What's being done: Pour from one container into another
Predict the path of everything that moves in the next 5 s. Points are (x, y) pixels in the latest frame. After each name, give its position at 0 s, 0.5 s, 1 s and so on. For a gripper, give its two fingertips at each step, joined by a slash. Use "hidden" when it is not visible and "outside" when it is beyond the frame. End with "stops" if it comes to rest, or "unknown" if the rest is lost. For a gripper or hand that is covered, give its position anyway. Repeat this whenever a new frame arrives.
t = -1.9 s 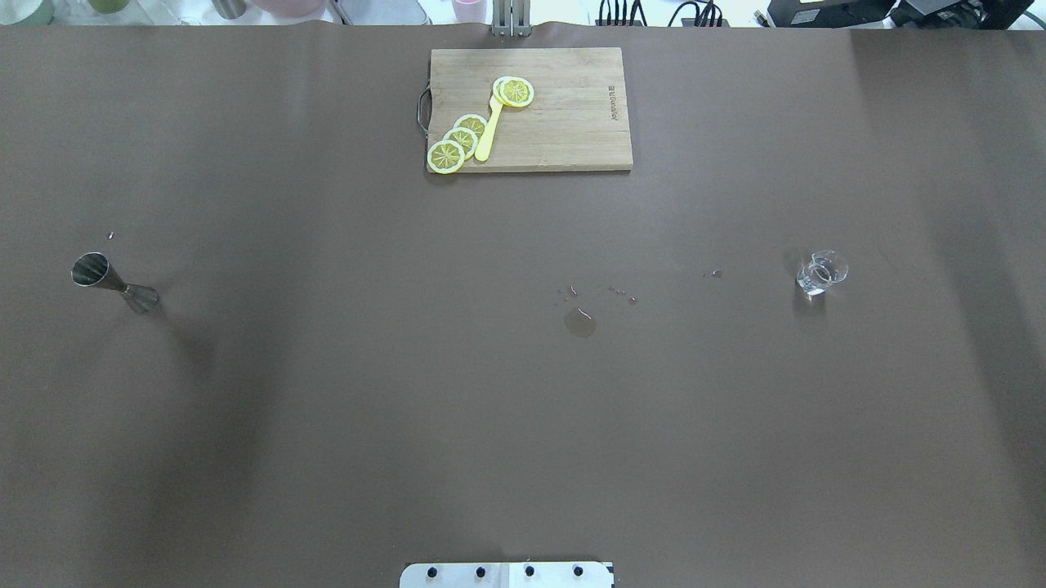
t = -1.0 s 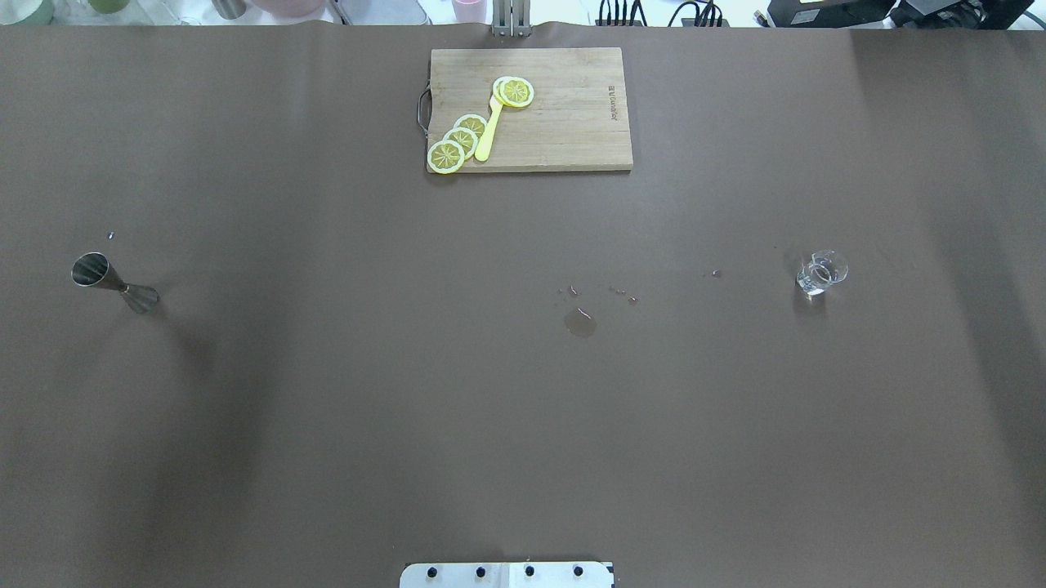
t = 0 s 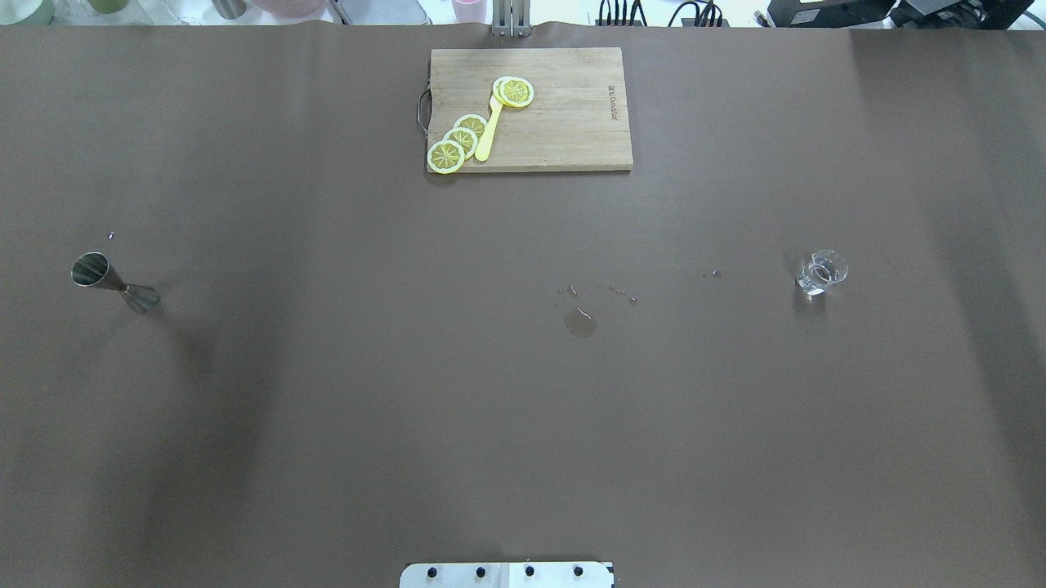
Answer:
robot's left gripper: outside outside outside outside outside outside outside outside/(17, 184) outside/(47, 198) outside/(72, 226) (29, 270)/(96, 269)
robot's right gripper: outside outside outside outside (1038, 235)/outside (959, 261)/(995, 229) (919, 279)/(953, 241) (870, 290)/(910, 260) (854, 298)/(894, 265) (843, 287)/(882, 252) (829, 282)/(868, 250)

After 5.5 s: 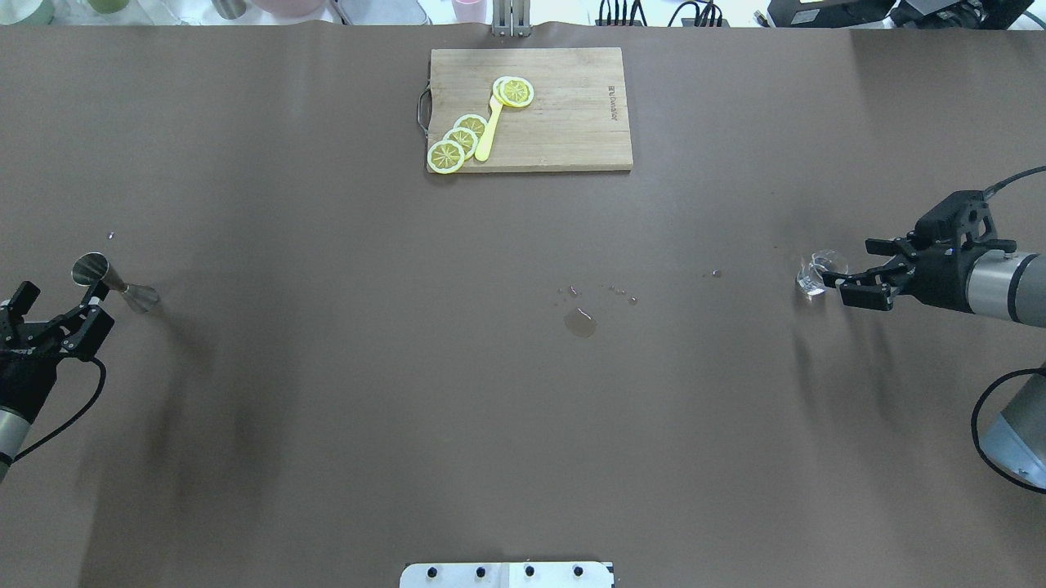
small clear glass cup: (822, 273) (822, 273) (822, 273) (822, 273) (822, 273) (823, 273) (825, 272) (832, 266) (841, 259) (860, 252) (855, 248)
robot's left gripper: (35, 283)/(100, 282) (54, 285)/(118, 284) (66, 286)/(129, 284) (72, 282)/(134, 279) (82, 280)/(144, 277) (84, 282)/(144, 278) (87, 282)/(147, 279) (89, 282)/(148, 279) (100, 281)/(147, 279) (122, 277)/(135, 276) (123, 275)/(136, 274)
robot's right gripper: (820, 277)/(860, 247) (809, 290)/(848, 258) (789, 291)/(829, 260) (785, 289)/(825, 258) (790, 289)/(828, 259) (797, 286)/(828, 262) (801, 280)/(824, 262) (803, 274)/(824, 257) (819, 271)/(837, 251) (842, 266)/(856, 242) (835, 265)/(847, 238)

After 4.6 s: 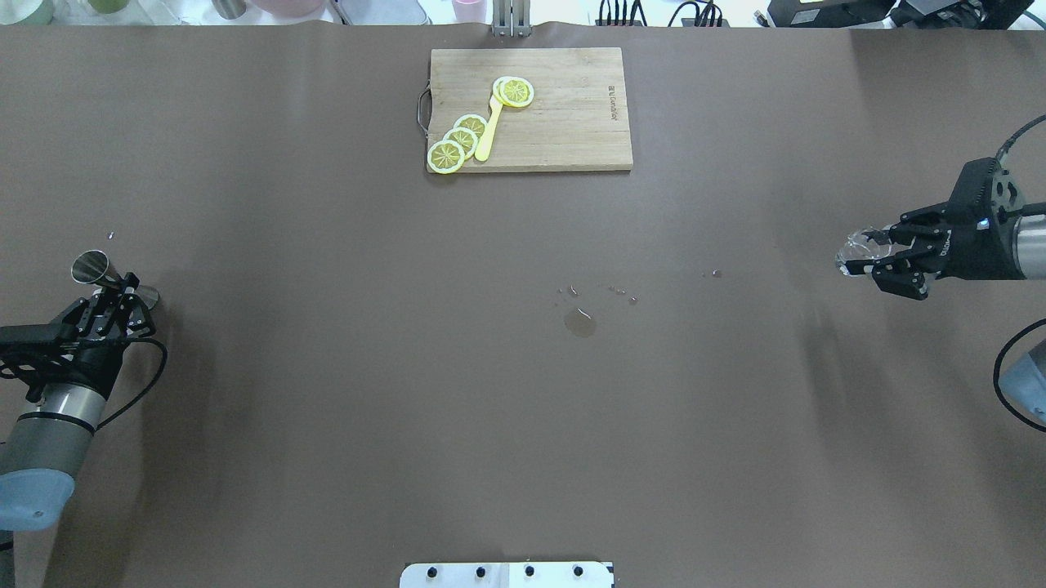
steel jigger: (114, 281) (116, 279) (137, 277) (161, 275) (204, 267) (275, 256) (339, 254) (403, 252) (460, 253) (503, 245) (538, 233)
small clear glass cup: (863, 252) (854, 247) (843, 232) (832, 215) (822, 212) (797, 220) (785, 215) (770, 210) (743, 210) (720, 215) (697, 221)
robot's left gripper: (122, 277)/(135, 276) (123, 275)/(136, 274) (131, 270)/(144, 269) (168, 272)/(181, 274) (208, 264)/(222, 269) (277, 254)/(289, 261) (338, 255)/(348, 265) (401, 255)/(408, 267) (454, 261)/(457, 274) (497, 252)/(500, 265) (535, 238)/(537, 252)
robot's right gripper: (843, 266)/(856, 241) (834, 264)/(846, 237) (828, 246)/(838, 216) (814, 233)/(824, 202) (805, 231)/(815, 201) (780, 239)/(789, 209) (770, 243)/(778, 213) (753, 230)/(761, 199) (724, 230)/(732, 199) (707, 236)/(715, 204) (684, 244)/(692, 212)

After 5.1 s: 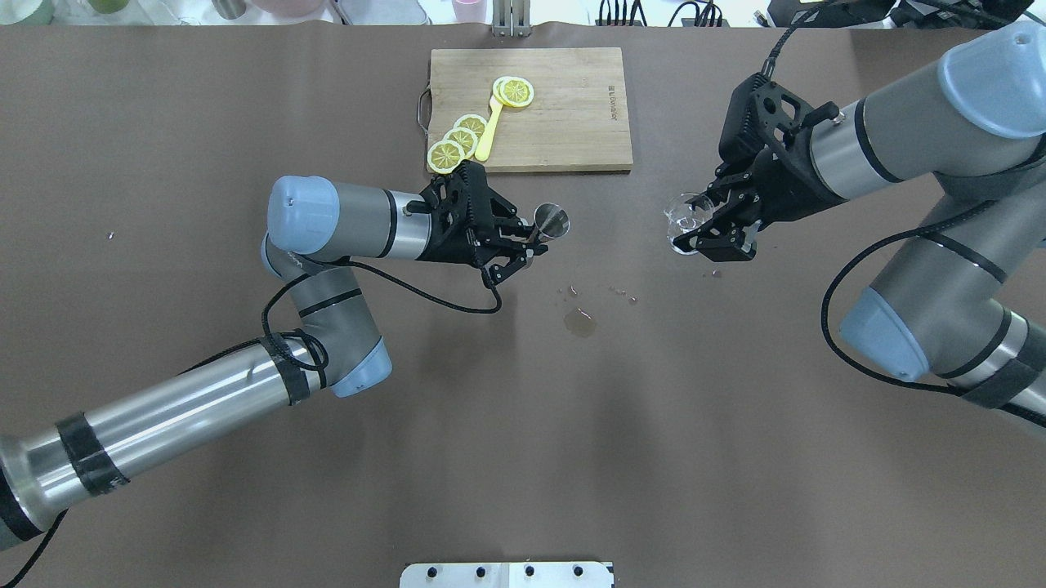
steel jigger: (546, 230) (565, 236) (572, 242) (577, 248) (580, 252) stops
small clear glass cup: (691, 222) (659, 224) (646, 229) (635, 235) (628, 243) (623, 253) (622, 258) (623, 258) (620, 258) (615, 257) hidden
robot's left gripper: (543, 236)/(545, 249) (563, 240)/(565, 253) (578, 255)/(580, 268) (580, 258)/(582, 272) stops
robot's right gripper: (675, 246)/(684, 214) (646, 249)/(656, 217) (624, 252)/(634, 219) (621, 265)/(630, 231) (623, 273)/(632, 239) (619, 284)/(627, 250) (620, 287)/(628, 253) (616, 281)/(624, 247) stops

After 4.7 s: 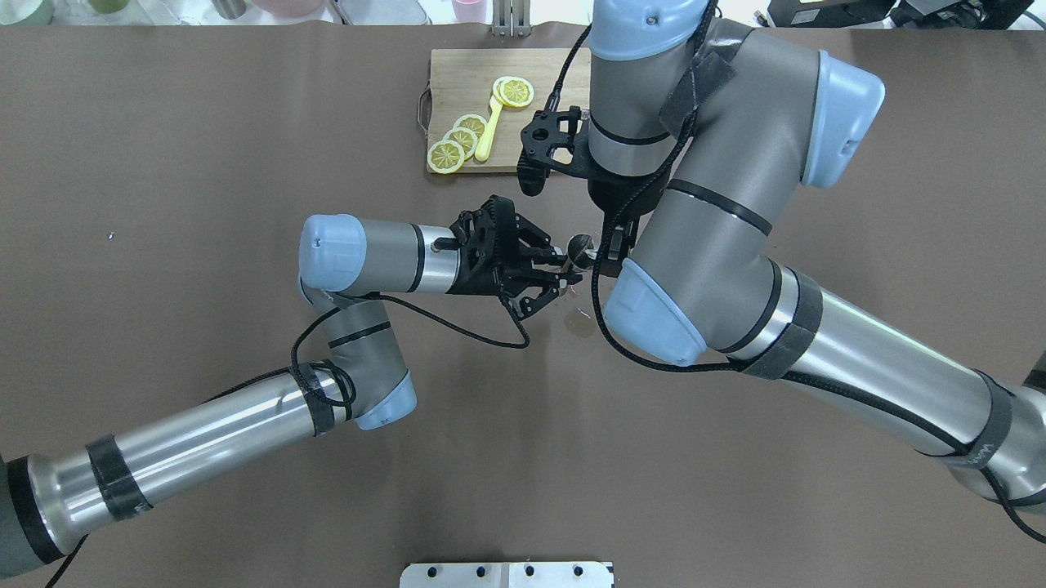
steel jigger: (577, 256) (577, 257) (580, 258) (583, 259) (579, 261) (563, 263) (542, 262) (509, 252) (466, 234) (406, 205) (323, 181)
small clear glass cup: (615, 256) hidden hidden hidden (651, 223) (669, 198) (701, 186) (740, 197) (791, 222) (854, 242) (907, 257)
robot's left gripper: (580, 264)/(582, 278) (580, 264)/(582, 278) (585, 265)/(587, 279) (587, 265)/(590, 278) (586, 264)/(588, 278) (568, 267)/(570, 281) (548, 265)/(551, 279) (513, 253)/(516, 266) (460, 225)/(464, 239) (412, 198)/(418, 211) (327, 176)/(337, 187)
robot's right gripper: (611, 277)/(618, 244) (613, 278)/(619, 245) (616, 277)/(619, 244) (629, 266)/(631, 232) (645, 253)/(653, 218) (657, 225)/(671, 191) (682, 204)/(705, 174) (722, 220)/(747, 193) (785, 247)/(808, 220) (848, 259)/(871, 233) (889, 271)/(911, 245)

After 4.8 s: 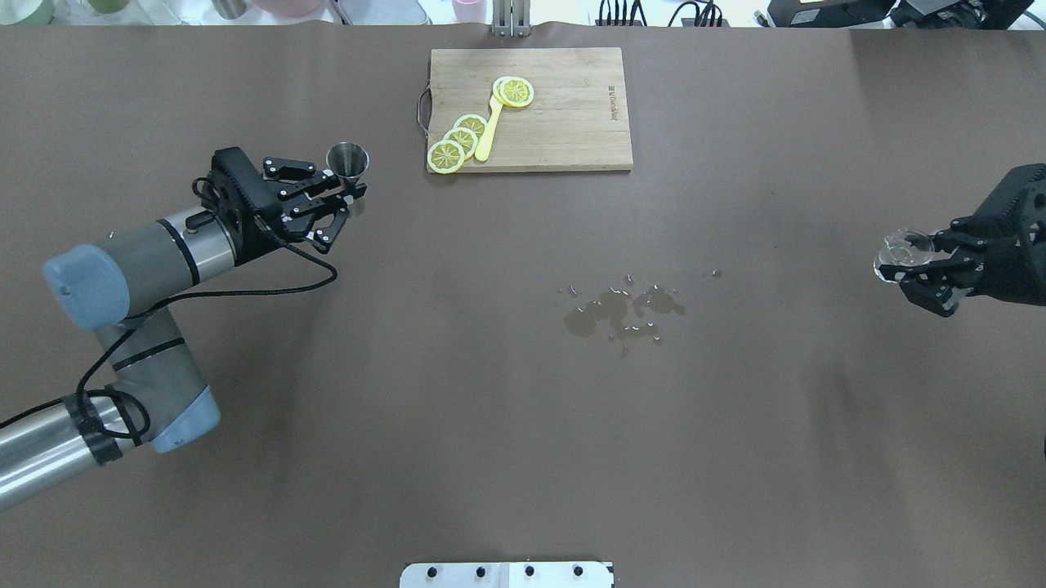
steel jigger: (348, 178) (271, 188) (184, 206) (113, 252) (105, 271) (105, 288) (105, 304) (105, 308) (108, 310) (113, 311) (116, 314)
small clear glass cup: (902, 255) (916, 261) (932, 268) (961, 275) (964, 274) (958, 272) (952, 270) (950, 275) (948, 285) (948, 292) (948, 298)
robot's left gripper: (363, 177)/(371, 188) (252, 181)/(265, 189) (163, 215)/(178, 221) (113, 252)/(128, 256) (112, 276)/(128, 279) (113, 290)/(128, 292) (113, 299)/(127, 300) (113, 303)/(127, 304) (115, 305)/(128, 305) (120, 305)/(134, 306) (124, 306)/(137, 306)
robot's right gripper: (878, 270)/(901, 244) (901, 274)/(921, 249) (914, 283)/(933, 258) (945, 286)/(963, 262) (947, 283)/(964, 259) (939, 278)/(955, 255) (930, 279)/(946, 256) (928, 287)/(943, 264) (929, 298)/(943, 275) (928, 301)/(942, 278) (931, 308)/(945, 285)

